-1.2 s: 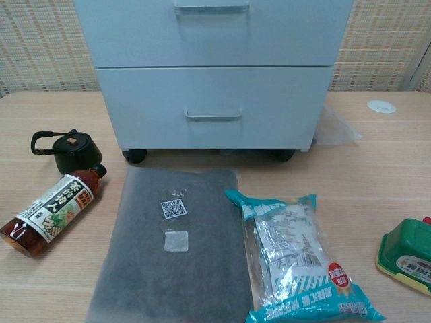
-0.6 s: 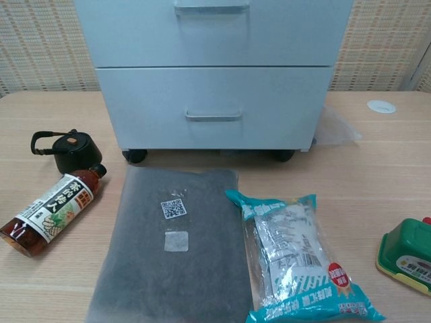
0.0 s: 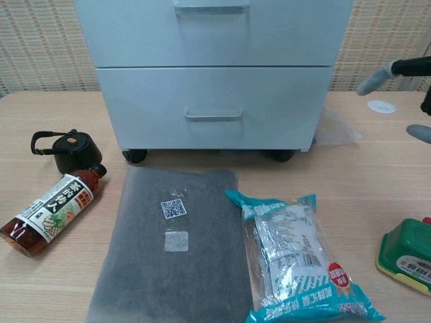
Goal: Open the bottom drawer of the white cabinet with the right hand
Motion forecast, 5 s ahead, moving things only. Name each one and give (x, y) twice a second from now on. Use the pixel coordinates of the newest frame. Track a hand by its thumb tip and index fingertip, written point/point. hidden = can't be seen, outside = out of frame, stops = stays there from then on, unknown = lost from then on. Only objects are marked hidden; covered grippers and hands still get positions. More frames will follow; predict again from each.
white bottom drawer with handle: (213, 108) (213, 108) (213, 108) (213, 108) (213, 108) (213, 108) (213, 113) (213, 122) (213, 132) (213, 140) (213, 142)
right robot hand: (408, 129)/(359, 92) (313, 129)/(277, 103) (278, 132)/(248, 110) (263, 133)/(237, 113) (258, 139)/(232, 117) (258, 135)/(232, 116) (260, 146)/(232, 125) (270, 161)/(236, 138) (277, 180)/(236, 156) (281, 195)/(234, 168) (332, 134)/(311, 101)

